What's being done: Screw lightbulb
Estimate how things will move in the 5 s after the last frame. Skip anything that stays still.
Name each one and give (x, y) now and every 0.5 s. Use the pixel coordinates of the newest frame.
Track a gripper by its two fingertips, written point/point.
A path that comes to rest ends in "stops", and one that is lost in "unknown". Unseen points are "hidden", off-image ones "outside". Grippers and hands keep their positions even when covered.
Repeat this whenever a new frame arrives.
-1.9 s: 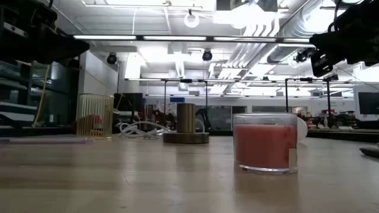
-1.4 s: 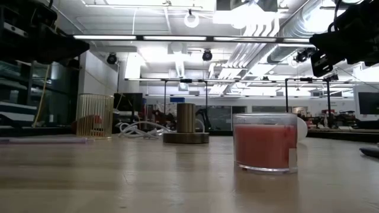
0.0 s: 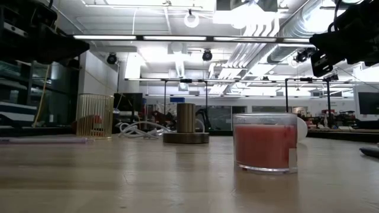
robot's left gripper: (88, 47)/(88, 47) (88, 47)/(88, 47) (88, 47)/(88, 47) (88, 47)/(88, 47) (88, 47)/(88, 47) (88, 47)/(88, 47) (88, 47)/(88, 47) outside (126, 18)/(128, 4) (135, 32)/(142, 20) (126, 44)/(132, 34)
robot's right gripper: (312, 40)/(312, 40) (312, 40)/(312, 40) (312, 40)/(312, 40) (312, 40)/(312, 40) (312, 39)/(312, 39) (311, 36)/(311, 37) outside outside (293, 51)/(293, 62) (301, 105)/(289, 105) (298, 132)/(285, 128)

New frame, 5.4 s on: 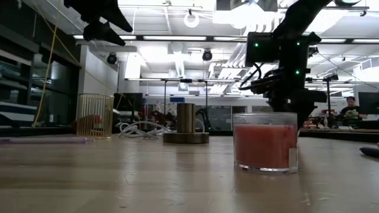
white light bulb: (288, 129) (250, 66) (216, 8) (212, 1) (211, 1) (210, 0) (210, 0) (210, 0) stops
robot's left gripper: (125, 45)/(131, 33) (137, 30)/(139, 23) outside outside outside outside outside outside stops
robot's right gripper: (291, 137)/(279, 132) (269, 85)/(263, 84) (218, 11)/(217, 21) outside/(209, 10) outside/(207, 3) outside/(206, 1) outside/(205, 1) outside/(205, 1) outside/(205, 0) outside/(208, 0) outside/(212, 4)

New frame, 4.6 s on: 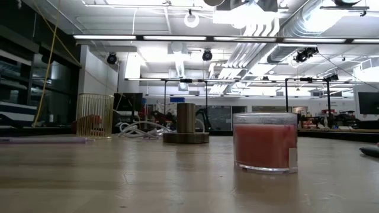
white light bulb: (213, 0) (213, 0) (212, 0) (208, 2) (192, 1) hidden hidden hidden hidden hidden hidden
robot's right gripper: outside/(209, 0) outside/(213, 3) outside outside outside/(219, 8) outside outside outside outside outside outside

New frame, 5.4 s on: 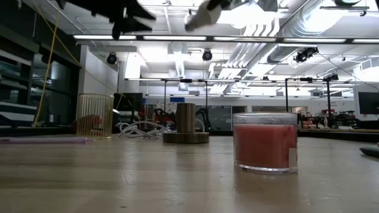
white light bulb: (204, 16) (209, 48) (212, 61) (219, 55) (226, 50) (231, 56) (231, 70) (231, 81) (232, 86) (230, 88) (225, 87)
brass lamp base with socket: (186, 126) (186, 126) (186, 126) (186, 126) (198, 126) (218, 127) (221, 127) (223, 127) (227, 127) (225, 127) (219, 127)
robot's left gripper: (153, 32)/(156, 24) (152, 92)/(151, 92) (158, 120)/(158, 123) (155, 134)/(155, 135) (174, 141)/(174, 141) (206, 130)/(206, 130) (170, 125)/(170, 125) (164, 120)/(164, 120) (176, 110)/(176, 110) (199, 114)/(199, 114) (200, 114)/(200, 114)
robot's right gripper: (208, 15)/(207, 23) (210, 52)/(214, 60) (208, 57)/(213, 66) (216, 45)/(219, 52) (225, 45)/(227, 53) (238, 54)/(239, 61) (230, 73)/(232, 77) (229, 76)/(229, 80) (231, 86)/(231, 90) (227, 85)/(227, 90) (225, 84)/(224, 89)

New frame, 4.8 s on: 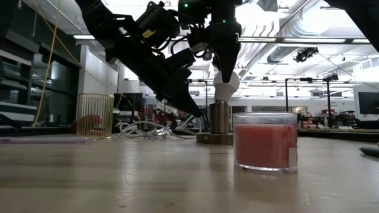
white light bulb: (225, 88) (224, 86) (222, 86) (216, 74) (187, 37) hidden hidden hidden hidden hidden (198, 20)
robot's left gripper: (200, 115)/(200, 115) (201, 117)/(201, 117) (199, 119)/(199, 119) (173, 104)/(173, 104) (159, 35)/(159, 35) outside outside outside outside outside outside
robot's right gripper: (226, 84)/(225, 89) (226, 81)/(224, 88) (224, 80)/(220, 88) (220, 73)/(216, 81) (190, 31)/(190, 40) outside/(160, 2) outside outside outside outside (198, 14)/(197, 25)

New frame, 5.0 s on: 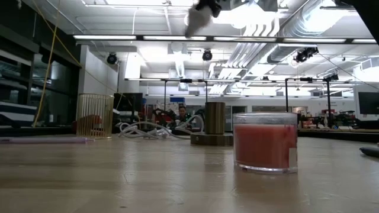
white light bulb: (198, 20) (217, 68) (215, 73) (215, 77) (213, 85) stops
robot's left gripper: outside (146, 42)/(146, 42) (173, 75)/(173, 75) (188, 91)/(188, 91) (190, 104)/(190, 104) (189, 106)/(189, 106) (190, 131)/(190, 131) (201, 131)/(201, 131) stops
robot's right gripper: (198, 14)/(197, 25) (214, 67)/(210, 72) (215, 68)/(210, 71) (220, 76)/(215, 79) (214, 82)/(210, 85) (219, 82)/(215, 86) (218, 83)/(216, 87) (217, 82)/(215, 87) (215, 82)/(218, 87) (209, 81)/(215, 87) (209, 80)/(216, 87)

